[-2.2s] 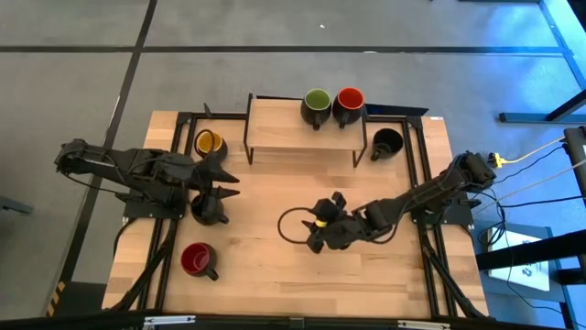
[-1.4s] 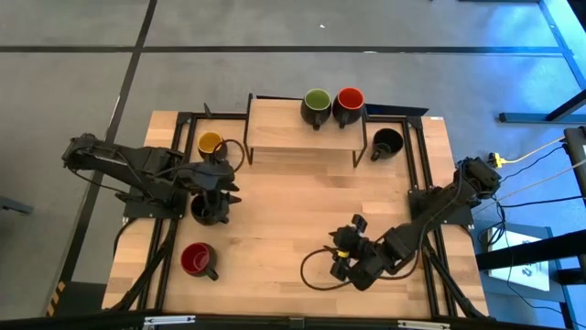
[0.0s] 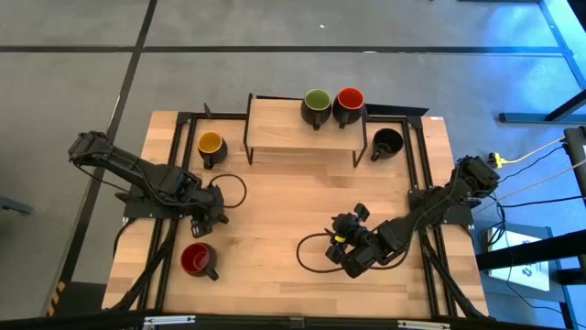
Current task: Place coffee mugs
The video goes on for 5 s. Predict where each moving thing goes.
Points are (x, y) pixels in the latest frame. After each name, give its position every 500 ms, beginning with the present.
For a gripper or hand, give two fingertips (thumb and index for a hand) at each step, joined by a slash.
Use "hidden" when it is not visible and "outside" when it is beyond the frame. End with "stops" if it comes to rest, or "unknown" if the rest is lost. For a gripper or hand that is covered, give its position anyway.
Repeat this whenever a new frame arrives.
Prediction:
black mug with dark interior: (209, 209) (209, 209) (232, 213) (255, 216) (271, 216) (272, 215) (272, 215) (272, 215) (272, 215) (272, 215) (269, 210)
robot's left gripper: (204, 213)/(207, 222) (211, 221)/(212, 227) (225, 224)/(225, 225) (255, 232)/(254, 233) (264, 230)/(264, 231) (266, 222)/(264, 227) (256, 212)/(253, 218) (216, 203)/(215, 209) (214, 197)/(212, 203) stops
robot's right gripper: (325, 230)/(331, 220) (324, 229)/(331, 219) (323, 229)/(330, 220) (321, 232)/(327, 223) (322, 242)/(328, 233) (322, 240)/(328, 231) (314, 248)/(319, 238) (282, 241)/(290, 232) (276, 237)/(285, 231) (273, 235)/(282, 230) (274, 228)/(277, 226)

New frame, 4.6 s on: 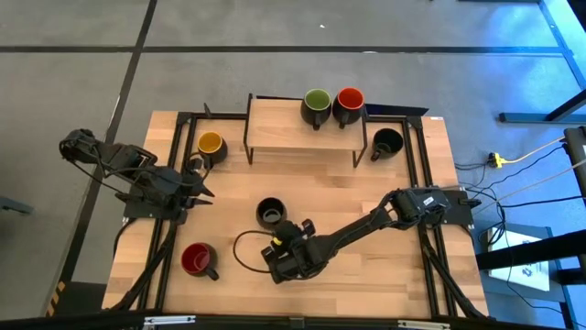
black mug with dark interior: (272, 215) (268, 208) (264, 201) (267, 178) (270, 159) (275, 140) (278, 122) (282, 107) (284, 104) stops
robot's right gripper: (273, 233)/(280, 228) (274, 227)/(276, 225) (267, 220)/(269, 219) (271, 194)/(274, 193) (274, 178)/(278, 177) (279, 152)/(282, 151) (278, 127)/(281, 127) (280, 121)/(282, 121) (282, 117)/(285, 117) stops

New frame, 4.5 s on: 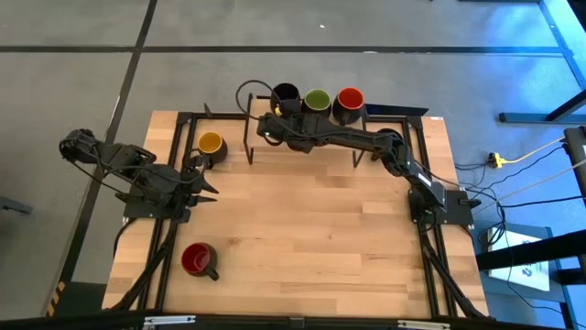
black mug with dark red interior: (199, 260) (199, 260) (199, 260) (199, 260) (199, 260) (199, 260) (199, 260) (199, 261) (199, 263) (200, 265) (217, 257)
robot's left gripper: (218, 194)/(217, 200) (218, 194)/(217, 200) (218, 194)/(217, 200) (218, 194)/(217, 200) (219, 197)/(218, 203) (210, 222)/(207, 231) (188, 222)/(190, 231) (185, 231)/(189, 239) (187, 245)/(191, 253) (193, 247)/(193, 250) (216, 242)/(216, 243)
robot's right gripper: (283, 115)/(286, 115) (280, 114)/(287, 115) (280, 112)/(291, 112) (277, 116)/(288, 114) (259, 207)/(267, 197) (285, 259)/(293, 250) (296, 276)/(303, 266) stops

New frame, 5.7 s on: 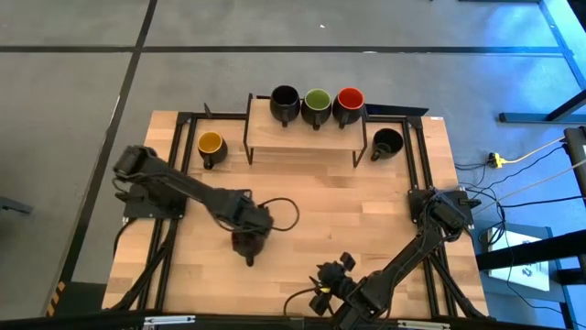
black mug with dark red interior: (248, 243) (255, 241) (261, 240) (266, 238) (266, 238) (266, 238) (266, 238) (266, 238) (266, 236) (265, 232) (264, 227)
robot's left gripper: (249, 224)/(249, 224) (267, 220)/(267, 221) (270, 217)/(270, 224) (254, 214)/(253, 222) (211, 221)/(211, 228) (205, 225)/(203, 233) stops
robot's right gripper: (310, 277)/(317, 267) (310, 277)/(317, 268) (309, 277)/(316, 267) (293, 283)/(300, 273) (270, 273)/(276, 262) (263, 264)/(271, 256) (271, 267)/(278, 259) (265, 264)/(273, 256) (266, 258)/(273, 250) (266, 253)/(273, 245) (268, 245)/(270, 243)

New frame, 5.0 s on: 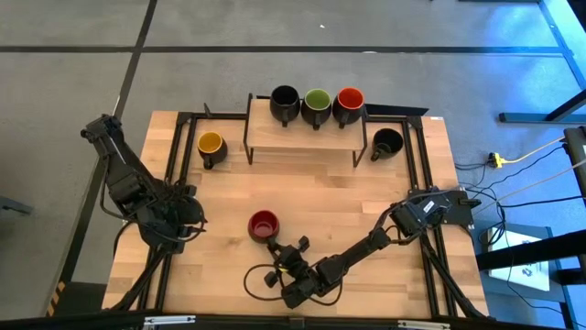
black mug with dark red interior: (264, 227) (279, 213) (324, 179) (347, 156) (355, 140) (356, 130) (347, 131) stops
robot's left gripper: (207, 223)/(206, 231) (202, 228)/(200, 235) (207, 215)/(205, 222) (217, 192)/(219, 199) (222, 176)/(224, 183) stops
robot's right gripper: (268, 245)/(270, 243) (281, 232)/(283, 230) (327, 198)/(329, 196) (360, 172)/(362, 171) (360, 157)/(362, 156) (354, 149)/(357, 148) (347, 147)/(350, 146) (345, 147)/(347, 146) (345, 150)/(348, 149) (343, 151)/(351, 149) (345, 155)/(355, 151)

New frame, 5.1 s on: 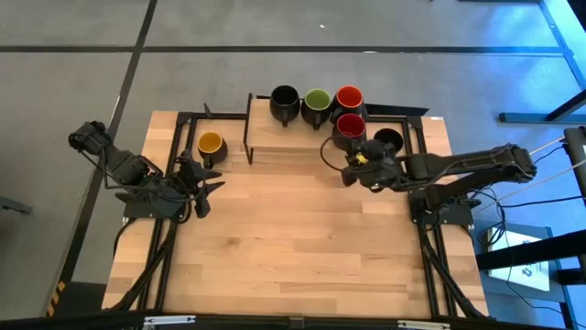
passerby's hand: outside outside outside outside outside outside outside outside (132, 38)/(128, 45) (209, 41)/(204, 47) (277, 41)/(271, 48)
robot's left gripper: (223, 175)/(225, 182) (223, 175)/(225, 182) (223, 173)/(225, 180) (223, 173)/(225, 180) (222, 171)/(225, 178) (222, 171)/(225, 178) (222, 171)/(225, 178) (223, 169)/(225, 176) (208, 153)/(216, 161) (206, 143)/(213, 151) (212, 150)/(219, 156)
robot's right gripper: (345, 157)/(355, 152) (337, 155)/(345, 148) (321, 135)/(326, 129) (319, 123)/(319, 123) (322, 125)/(322, 125) (317, 127)/(317, 127) (312, 121)/(312, 121) (306, 136)/(306, 136) (302, 192)/(302, 192) (304, 202)/(304, 202) (304, 201)/(304, 201)

